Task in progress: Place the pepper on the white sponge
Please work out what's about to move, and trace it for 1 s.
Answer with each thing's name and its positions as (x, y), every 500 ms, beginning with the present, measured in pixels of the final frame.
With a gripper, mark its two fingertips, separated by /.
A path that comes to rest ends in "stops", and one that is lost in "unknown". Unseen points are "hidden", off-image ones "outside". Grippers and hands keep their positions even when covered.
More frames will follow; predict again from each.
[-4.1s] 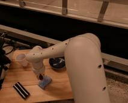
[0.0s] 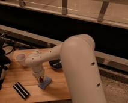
robot's right gripper: (39, 82)/(44, 80) (39, 82)/(43, 81) (38, 83)/(47, 79)

